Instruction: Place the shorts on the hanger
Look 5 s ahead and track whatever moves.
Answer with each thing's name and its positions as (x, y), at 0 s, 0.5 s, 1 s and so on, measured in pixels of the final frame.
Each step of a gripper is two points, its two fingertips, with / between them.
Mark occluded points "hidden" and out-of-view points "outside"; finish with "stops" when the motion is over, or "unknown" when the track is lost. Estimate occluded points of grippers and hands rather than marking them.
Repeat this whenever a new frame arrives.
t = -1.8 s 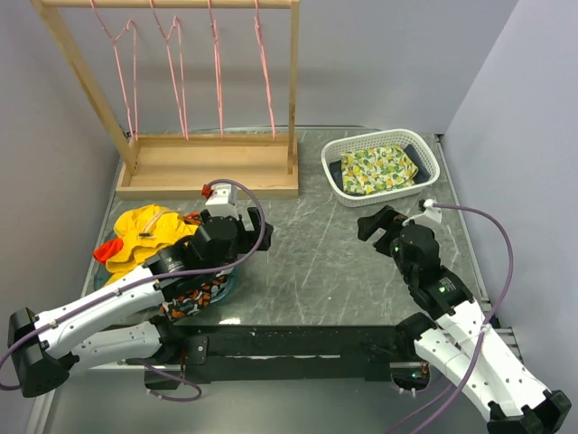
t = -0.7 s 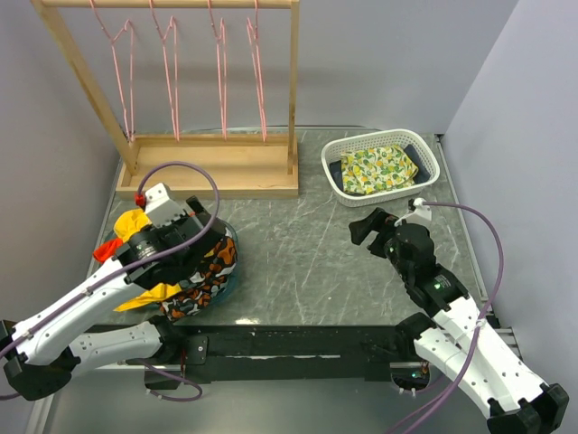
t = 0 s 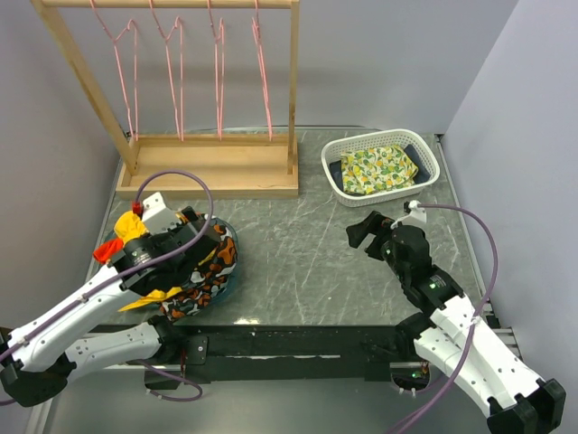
yellow shorts: (154, 253) (154, 253) (152, 254) (147, 252) (123, 237) (175, 213) (221, 217) (247, 255) (256, 257) (253, 253) (289, 232)
robot's left gripper: (178, 248)/(204, 231) (176, 253)/(203, 237) (193, 247)/(210, 237) (172, 210)/(172, 210) (100, 152)/(100, 152) (144, 89)/(144, 89) (251, 144)/(251, 144) (302, 234)/(321, 241) (278, 282)/(293, 289) (266, 309)/(285, 316) (291, 289)/(291, 289)
robot's right gripper: (349, 227)/(374, 237) (348, 229)/(373, 238) (346, 229)/(370, 238) (345, 230)/(369, 239) (338, 227)/(363, 234) (339, 211)/(365, 217) (344, 202)/(370, 206) (357, 221)/(383, 228) (345, 253)/(369, 262) (335, 258)/(358, 266) (350, 253)/(350, 253)

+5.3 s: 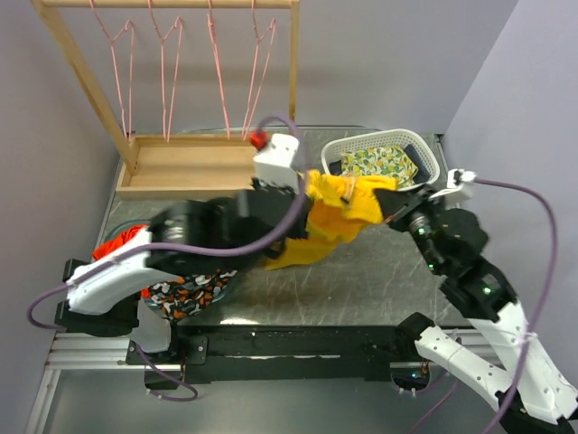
yellow shorts: (314, 217) (318, 225) (323, 233) (327, 240) stops
pink wire hanger: (258, 65) (258, 65) (258, 65) (258, 65) (257, 65) (259, 65) (259, 65) (257, 64) (257, 78) (257, 99) (269, 141)
robot's left gripper: (312, 203)/(312, 203) (299, 176)/(299, 176) (278, 224)/(278, 224) (273, 245)/(285, 246) (257, 195)/(274, 197) (246, 103)/(259, 103) (244, 103)/(257, 104) (253, 110)/(255, 110) (245, 100)/(245, 100) (236, 125)/(236, 125) (260, 205)/(260, 205)
robot's right gripper: (376, 190)/(377, 190) (413, 168)/(413, 168) (372, 213)/(373, 213) (353, 223)/(375, 233) (351, 224)/(374, 233) (347, 227)/(369, 235) (346, 227)/(368, 235) (345, 227)/(368, 235) (345, 228)/(368, 235) (345, 228)/(367, 235) (359, 239)/(378, 247)

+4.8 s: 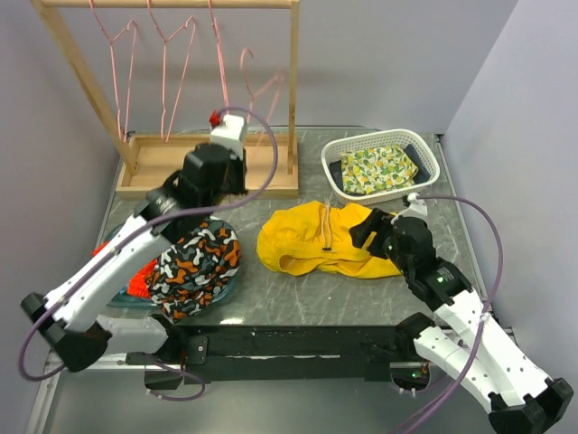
yellow shorts: (327, 241) (335, 239) (340, 238) (340, 236) (339, 235) (338, 234) (338, 233) (338, 232) (338, 231) (347, 223) (347, 215)
pink wire hanger: (256, 110) (283, 175) (299, 219) (298, 228) (307, 229) (318, 227) (329, 226) (330, 225) (328, 224) (311, 210) (314, 204)
robot's left gripper: (245, 169)/(245, 169) (271, 249)/(271, 249) (265, 273)/(265, 273) (259, 284)/(259, 284) (258, 290)/(258, 290) (288, 284)/(288, 284) (301, 272)/(301, 272) (306, 271)/(306, 271) (302, 267)/(302, 267) (293, 259)/(293, 259) (295, 248)/(295, 248)
robot's right gripper: (351, 229)/(374, 236) (364, 255)/(374, 260) (350, 265)/(357, 268) (344, 224)/(358, 229) (342, 202)/(356, 207) (341, 203)/(356, 208) (357, 197)/(377, 206) (368, 218)/(381, 226) (367, 219)/(369, 220) (348, 175)/(348, 175) (341, 189)/(350, 189)

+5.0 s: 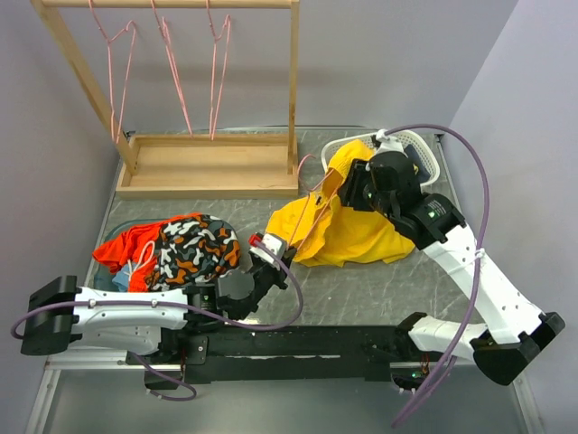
yellow shorts: (347, 215) (350, 216) (348, 220) (347, 224) (344, 226) (343, 228) (342, 228) (346, 225) (356, 221) (357, 224) (358, 229)
pink wire hanger: (314, 204) (318, 206) (328, 215) (342, 229) (347, 251) (350, 265) (347, 266) (345, 254) (349, 231) stops
robot's left gripper: (295, 248)/(295, 248) (299, 250)/(299, 250) (306, 256)/(306, 256) (314, 263)/(314, 263) (302, 253)/(323, 267) (299, 255)/(314, 261) (285, 265)/(301, 273) (284, 263)/(284, 263) (288, 264)/(288, 264) (287, 278)/(287, 278) (291, 286)/(291, 286)
robot's right gripper: (339, 190)/(351, 192) (359, 168)/(378, 179) (350, 171)/(364, 183) (361, 196)/(364, 198) (362, 210)/(364, 212) (362, 209)/(365, 211) (363, 211)/(365, 213) (368, 205)/(370, 207) (386, 179)/(387, 181) (386, 180)/(387, 183) (391, 182)/(392, 184)

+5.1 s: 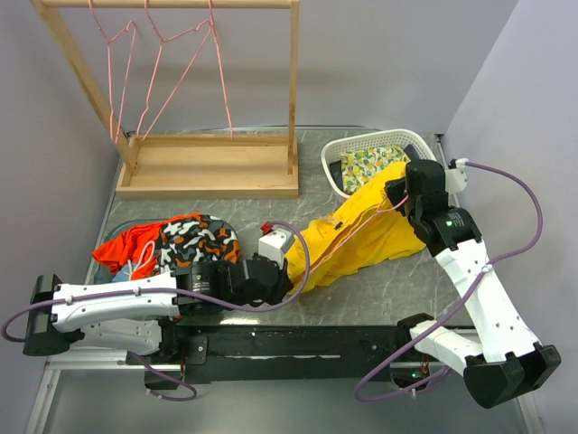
yellow shorts: (358, 230) (358, 235) (350, 238) (344, 245) (344, 247) (345, 247) (346, 249) (339, 245) (305, 232) (269, 218) (260, 202)
pink wire hanger: (350, 232) (350, 231) (344, 211) (337, 222) (336, 228) (336, 229) (329, 226) (310, 206) (274, 179) (233, 153) (231, 115)
robot's left gripper: (291, 286)/(291, 286) (306, 279)/(306, 279) (310, 241)/(315, 243) (300, 255)/(317, 263) (284, 260)/(302, 270) (291, 267)/(310, 280) (303, 264)/(304, 265) (286, 259)/(286, 260) (251, 231)/(251, 231) (219, 214)/(220, 215) (228, 183)/(229, 183)
robot's right gripper: (391, 182)/(393, 185) (389, 183)/(391, 186) (372, 172)/(374, 175) (353, 203)/(354, 206) (356, 200)/(357, 203) (356, 200)/(357, 203) (352, 198)/(355, 204) (342, 171)/(365, 189) (348, 153)/(371, 171) (336, 198)/(358, 214) (331, 204)/(355, 218)

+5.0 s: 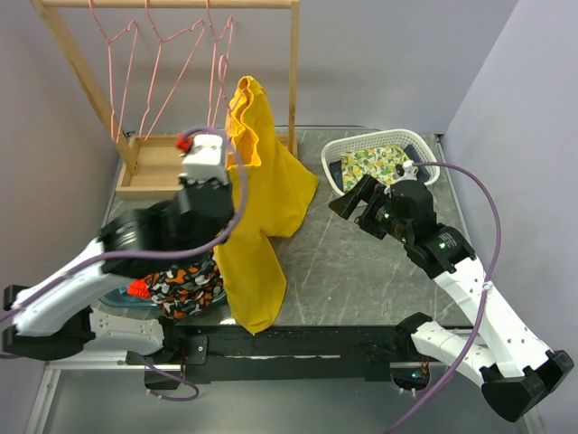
yellow shorts: (259, 201) (262, 193) (263, 174) (261, 154) stops
pink wire hanger: (231, 113) (238, 97) (243, 74) (247, 56) (255, 51) (258, 54) (263, 57) (269, 60) stops
robot's left gripper: (228, 183)/(229, 183) (237, 156)/(238, 156) (231, 123)/(232, 123) (239, 99)/(239, 99) (248, 95)/(249, 95) (250, 95)/(251, 95) (259, 101)/(259, 101) (259, 102)/(276, 104) (225, 104)/(263, 105) (266, 195)/(300, 205) (263, 251)/(292, 258)
robot's right gripper: (331, 204)/(355, 218) (331, 206)/(355, 220) (331, 205)/(355, 219) (332, 203)/(355, 217) (335, 204)/(358, 219) (337, 209)/(358, 224) (336, 209)/(358, 224) (336, 210)/(358, 225) (337, 211)/(360, 225) (339, 212)/(363, 225) (342, 230)/(366, 242)

